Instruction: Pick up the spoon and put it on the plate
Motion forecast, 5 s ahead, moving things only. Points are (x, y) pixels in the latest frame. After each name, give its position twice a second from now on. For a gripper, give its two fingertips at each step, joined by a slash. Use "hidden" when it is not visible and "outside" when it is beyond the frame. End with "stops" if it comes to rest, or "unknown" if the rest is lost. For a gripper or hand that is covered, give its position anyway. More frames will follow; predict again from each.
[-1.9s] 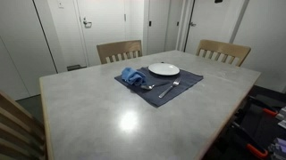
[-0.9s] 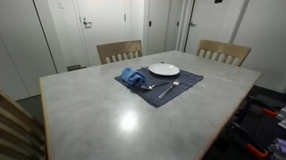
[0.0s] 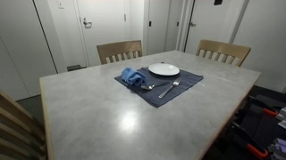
gripper: (216, 4)/outside (212, 12)/(199, 7) (208, 15)/(200, 11) (208, 15)/(200, 11) (203, 16)/(197, 12) (192, 20)/(188, 19) (184, 25)/(184, 26) (178, 29)/(183, 31) (177, 29)/(183, 31) (181, 33)/(186, 36) (178, 42)/(186, 48)

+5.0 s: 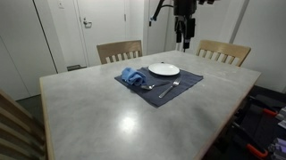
gripper: (178, 42)/(186, 48) (177, 47)/(184, 54) (177, 48)/(184, 54) (173, 50)/(181, 56) (164, 55)/(172, 63) (158, 64)/(166, 72) (154, 72)/(163, 80) (153, 79)/(162, 87) (152, 80)/(161, 88) stops

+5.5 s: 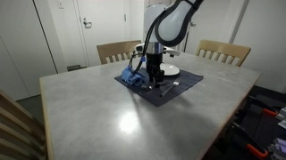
metal spoon: (155, 86) (154, 84) (153, 83) (155, 83) (160, 77) (165, 73) (170, 69) (174, 70) (175, 71) stops
gripper: (151, 82)/(157, 87) (151, 82)/(154, 85) (152, 83)/(153, 84) (154, 83)/(155, 84) (160, 78)/(161, 78) (165, 74)/(166, 74) (171, 71)/(172, 71) (174, 71)/(175, 71) (176, 72)/(176, 73) stops

